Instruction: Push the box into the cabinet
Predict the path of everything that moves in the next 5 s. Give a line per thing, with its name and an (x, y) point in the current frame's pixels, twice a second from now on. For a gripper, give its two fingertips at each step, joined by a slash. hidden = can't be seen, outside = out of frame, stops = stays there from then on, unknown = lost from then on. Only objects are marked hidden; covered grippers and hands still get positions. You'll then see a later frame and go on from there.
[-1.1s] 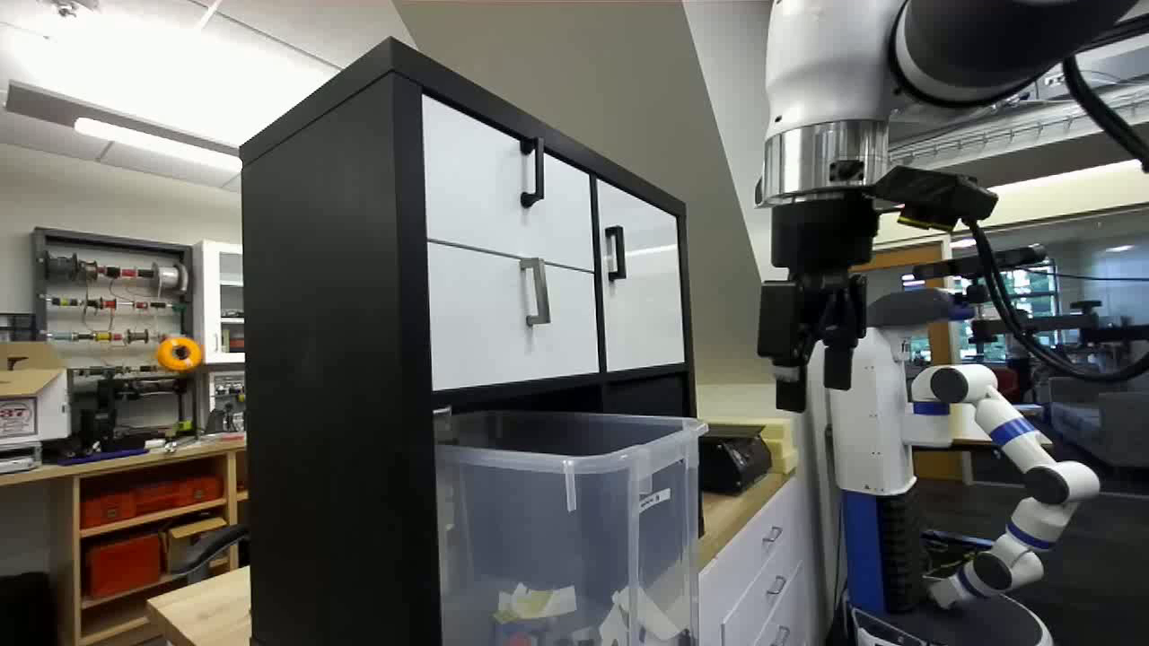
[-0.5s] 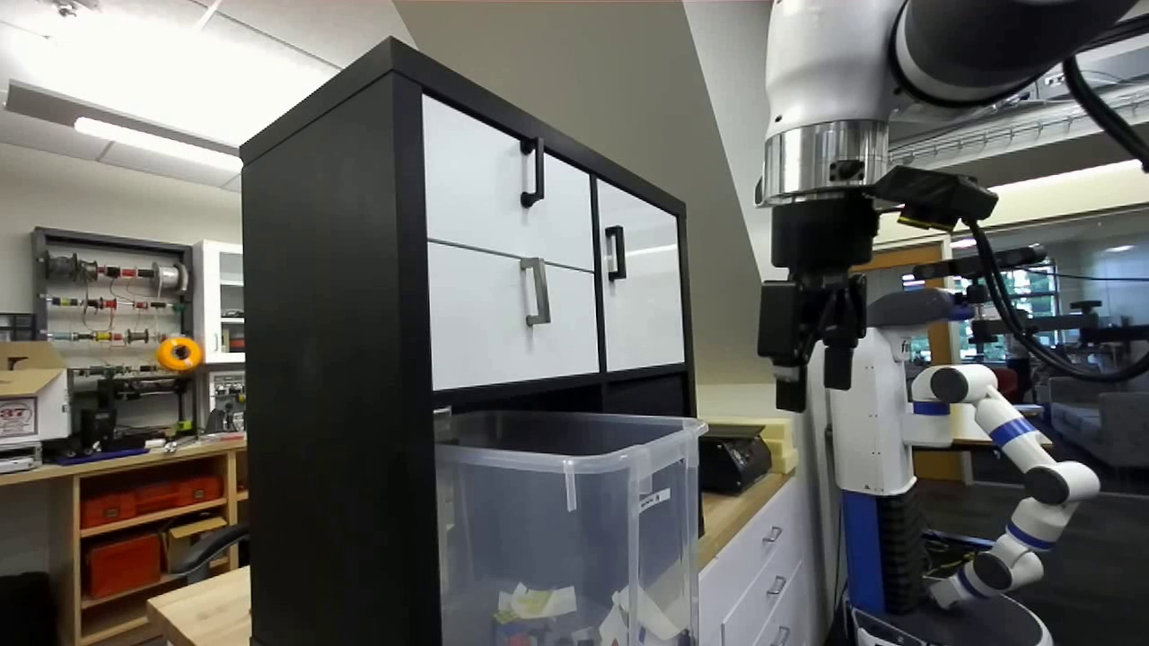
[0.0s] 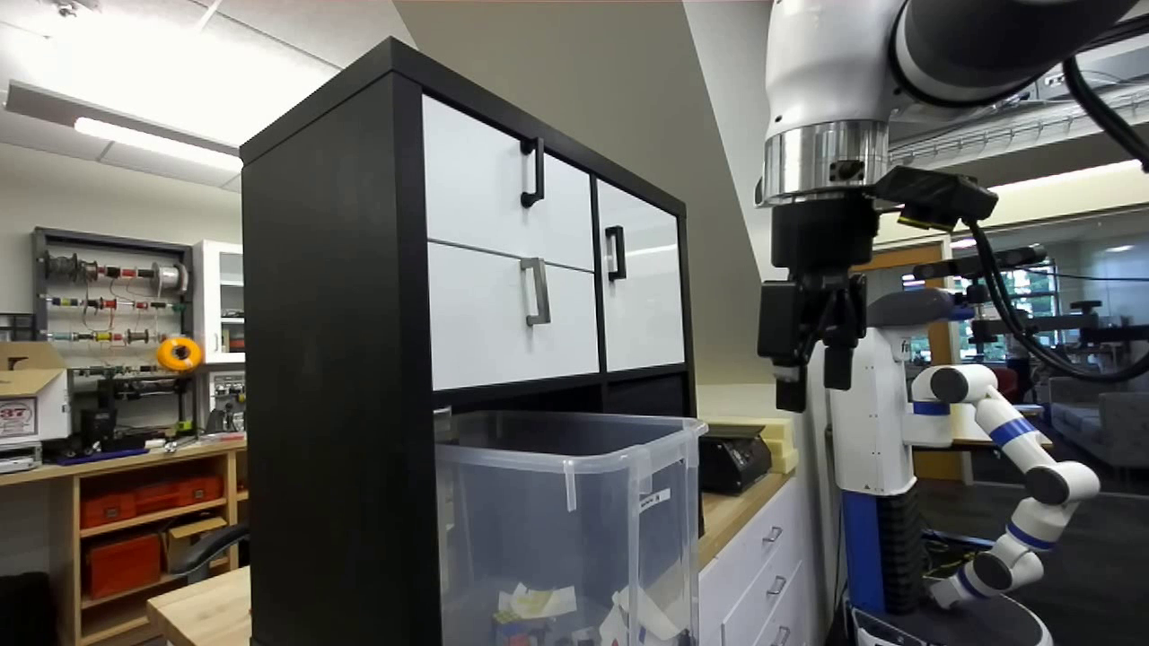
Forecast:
clear plastic box: (549, 542) (549, 542) (549, 542) (549, 542) (549, 542) (549, 542) (549, 542) (549, 542) (546, 540) (531, 537) (507, 535)
gripper: (833, 388)/(791, 408) (833, 388)/(791, 408) (833, 388)/(791, 408) (823, 394)/(779, 412) (780, 425)/(735, 438) (740, 433)/(702, 440) (715, 445)/(682, 452) (705, 473)/(677, 482) (671, 486)/(657, 490) (636, 491)/(635, 491) (601, 491)/(601, 491)

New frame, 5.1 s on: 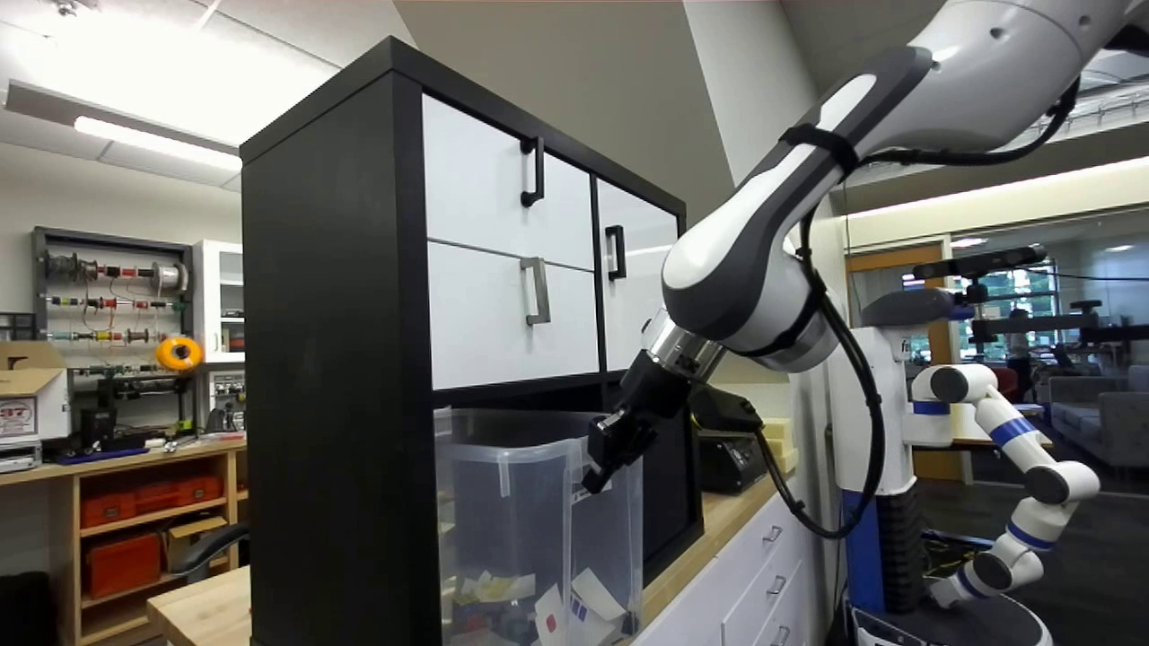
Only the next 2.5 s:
clear plastic box: (501, 535) (482, 531) stops
gripper: (592, 490)/(592, 490) (566, 486)/(566, 486) (556, 483)/(556, 483) (607, 493)/(589, 500) (700, 469)/(662, 493) (733, 451)/(691, 480)

